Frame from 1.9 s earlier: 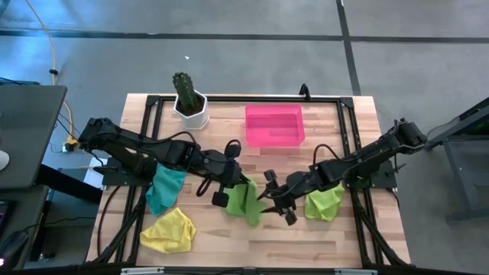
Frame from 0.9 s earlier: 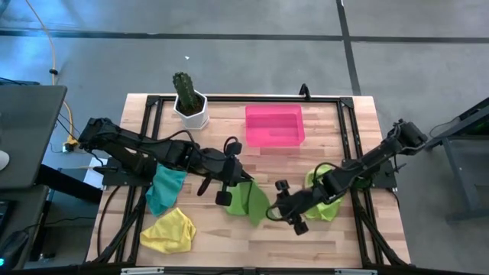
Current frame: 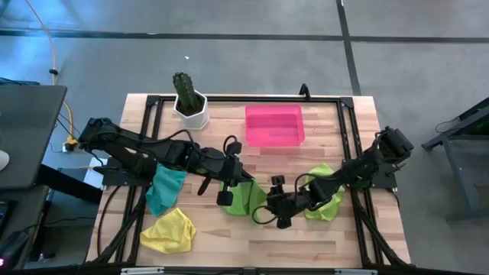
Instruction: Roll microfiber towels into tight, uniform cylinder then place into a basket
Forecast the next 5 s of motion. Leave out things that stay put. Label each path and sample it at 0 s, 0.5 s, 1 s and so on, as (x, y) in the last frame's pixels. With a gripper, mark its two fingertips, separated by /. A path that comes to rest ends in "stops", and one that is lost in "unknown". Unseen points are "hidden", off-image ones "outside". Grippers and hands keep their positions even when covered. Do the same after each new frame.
green microfiber towel: (248, 200) (248, 200) (255, 198) (260, 197) (261, 198) (261, 199) (261, 199) (258, 182) (256, 161) (261, 165) (254, 159)
robot's left gripper: (255, 180)/(255, 180) (254, 180)/(254, 180) (248, 186)/(248, 186) (252, 197)/(252, 197) (250, 206)/(249, 208) (243, 218)/(242, 219) (245, 216)/(245, 216) (232, 182)/(232, 182) (219, 143)/(219, 143) (217, 151)/(217, 151) (217, 135)/(217, 135)
robot's right gripper: (264, 207)/(263, 198) (268, 201)/(268, 200) (278, 189)/(278, 189) (284, 195)/(284, 195) (290, 192)/(290, 192) (290, 192)/(290, 192) (289, 191)/(289, 191) (286, 171)/(286, 171) (283, 145)/(283, 145) (282, 158)/(282, 158) (290, 140)/(290, 140)

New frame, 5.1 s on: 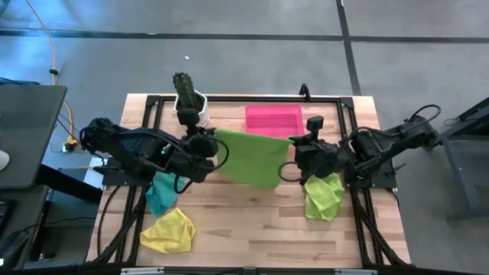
green microfiber towel: (252, 157) (250, 144) (250, 167) (248, 183) (248, 185) (248, 187) (248, 187) (248, 187) (248, 186) stops
robot's left gripper: (216, 128)/(216, 128) (215, 118)/(215, 118) (220, 175)/(220, 175) (223, 213)/(223, 213) (222, 214)/(222, 214) (221, 197)/(221, 197) (224, 188)/(224, 188) (222, 191)/(222, 191) (219, 182)/(219, 182) (218, 173)/(218, 173) (218, 172)/(218, 172)
robot's right gripper: (290, 136)/(290, 136) (288, 132)/(288, 132) (287, 184)/(287, 184) (288, 213)/(288, 213) (284, 207)/(284, 207) (282, 189)/(282, 189) (279, 178)/(279, 178) (278, 182)/(278, 182) (280, 179)/(280, 179) (280, 169)/(280, 169) (277, 166)/(277, 166)

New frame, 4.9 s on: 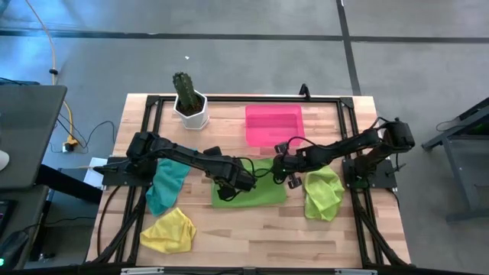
robot's left gripper: (218, 171)/(218, 171) (217, 171)/(217, 171) (217, 171)/(217, 171) (218, 171)/(218, 171) (219, 166)/(219, 168) (213, 162)/(215, 167) (225, 186)/(226, 189) (238, 200)/(238, 201) (232, 197)/(232, 197) (229, 197)/(229, 197) (223, 182)/(223, 182)
robot's right gripper: (278, 166)/(278, 166) (277, 166)/(277, 166) (278, 162)/(277, 158) (276, 168)/(275, 164) (275, 172)/(274, 167) (275, 172)/(274, 167) (274, 163)/(273, 158) (272, 168)/(272, 163) (270, 168)/(270, 164) (272, 171)/(272, 166) (273, 194)/(273, 189)

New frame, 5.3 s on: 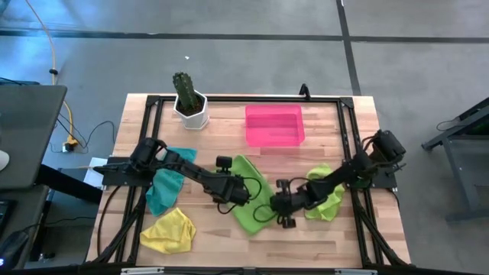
green microfiber towel: (246, 194) (246, 194) (246, 194) (242, 192) (236, 187) (235, 187) (238, 190) (241, 193) stops
robot's left gripper: (225, 174)/(225, 174) (232, 196)/(232, 196) (248, 212)/(248, 212) (234, 206)/(234, 206) (223, 201)/(223, 201) (219, 209)/(219, 209) (218, 210)/(218, 210) (216, 211)/(216, 211) (210, 210)/(210, 210) (216, 215)/(216, 215) (220, 217)/(220, 217)
robot's right gripper: (272, 210)/(272, 205) (275, 199)/(274, 194) (270, 187)/(269, 182) (273, 202)/(271, 197) (262, 195)/(261, 190) (251, 169)/(251, 163) (253, 173)/(254, 168) (263, 184)/(263, 178) (256, 202)/(256, 196) (259, 203)/(259, 197) (270, 188)/(270, 183)

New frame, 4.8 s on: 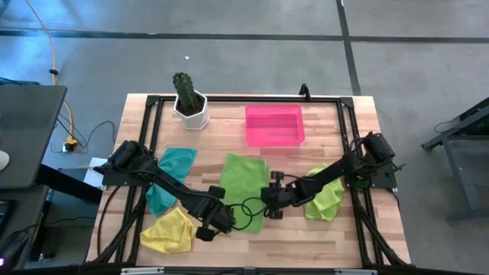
green microfiber towel: (241, 192) (247, 190) (251, 187) stops
robot's left gripper: (216, 215)/(216, 215) (225, 216)/(225, 216) (227, 208)/(226, 215) (236, 209)/(233, 217) (235, 214)/(231, 221) (235, 216)/(232, 221) (233, 219)/(233, 220) stops
robot's right gripper: (265, 195)/(266, 190) (275, 186)/(275, 181) (284, 193)/(284, 188) (286, 207)/(285, 201) (283, 212)/(282, 206) (280, 216)/(278, 211) (279, 221)/(277, 213) (278, 218)/(275, 211) (278, 217)/(276, 213) (278, 213)/(278, 213) (279, 209)/(279, 209)

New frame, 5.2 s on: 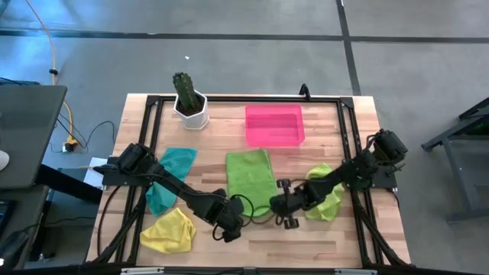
robot's left gripper: (233, 216)/(233, 216) (231, 211)/(231, 211) (230, 206)/(230, 206) (230, 205)/(231, 205) (231, 204)/(232, 204) (231, 204)/(232, 204) (231, 204)/(232, 204) (231, 204)/(232, 204) (231, 204)/(232, 204) (230, 204)/(231, 207) (224, 198)/(225, 204)
robot's right gripper: (276, 208)/(276, 208) (274, 205)/(274, 205) (275, 201)/(275, 200) (279, 200)/(279, 196) (267, 209)/(266, 204) (267, 205)/(266, 195) (270, 203)/(268, 194) (270, 207)/(269, 198) (270, 204)/(269, 197) (270, 203)/(270, 201) (270, 203)/(270, 201)

